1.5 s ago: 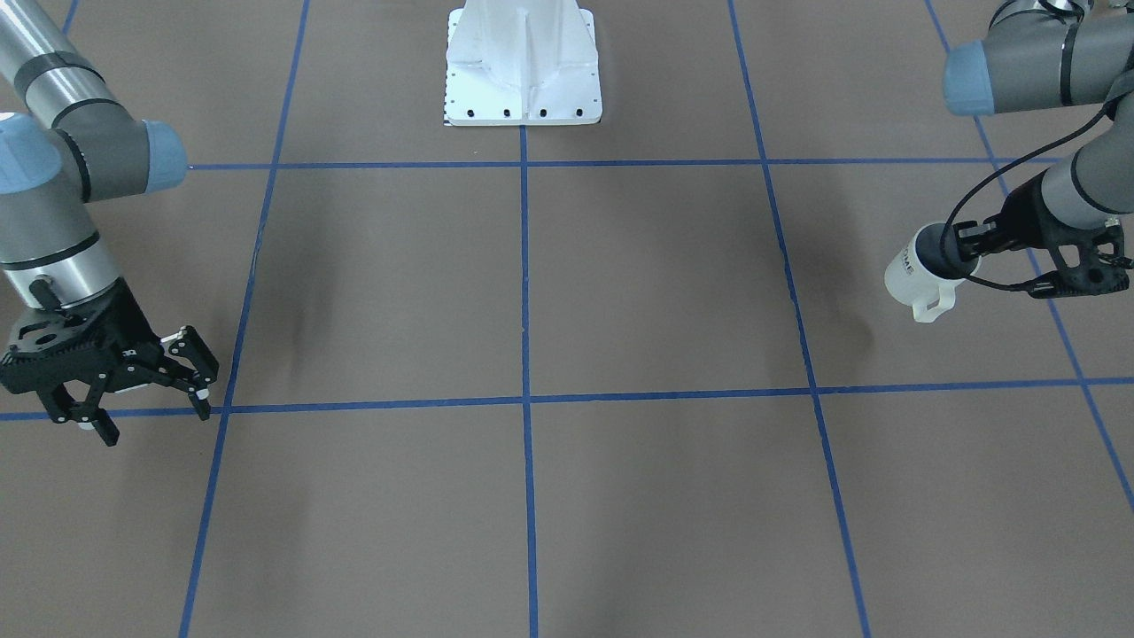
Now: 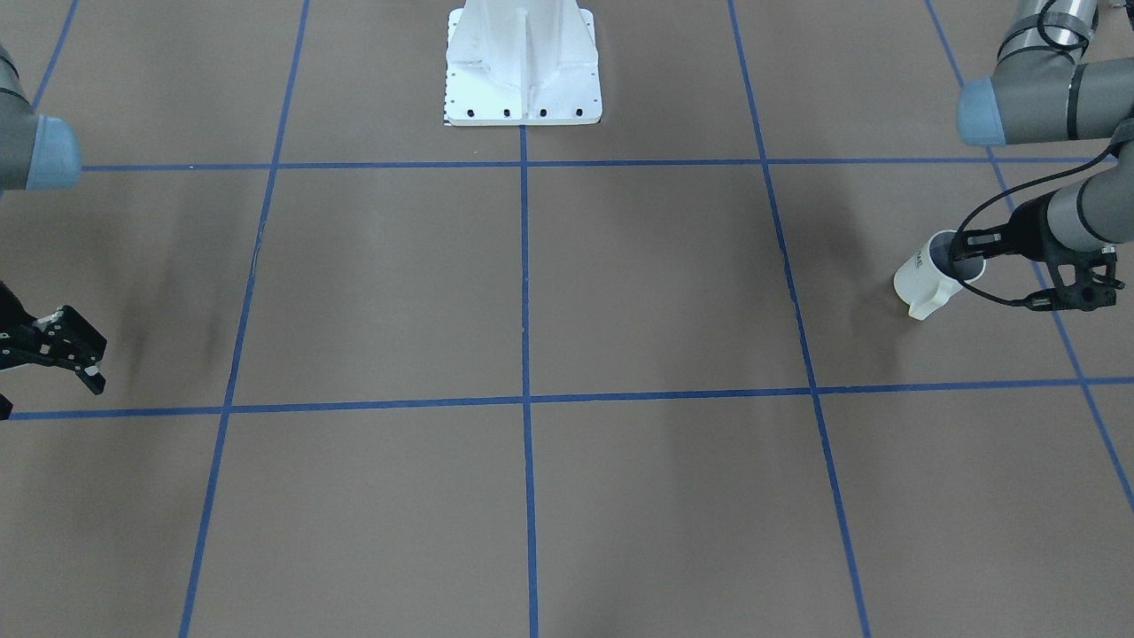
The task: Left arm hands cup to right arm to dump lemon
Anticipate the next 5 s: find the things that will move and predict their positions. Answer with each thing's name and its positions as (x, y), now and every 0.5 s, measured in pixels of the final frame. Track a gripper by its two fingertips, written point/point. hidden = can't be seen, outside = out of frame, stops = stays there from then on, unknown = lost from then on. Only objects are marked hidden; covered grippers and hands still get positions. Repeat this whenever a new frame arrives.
robot's left gripper: (981, 254)/(957, 256) (1024, 243)/(961, 244) outside/(1068, 235) outside outside outside outside outside outside outside outside
robot's right gripper: (100, 390)/(16, 413) (32, 376)/outside outside outside outside outside outside outside outside outside outside

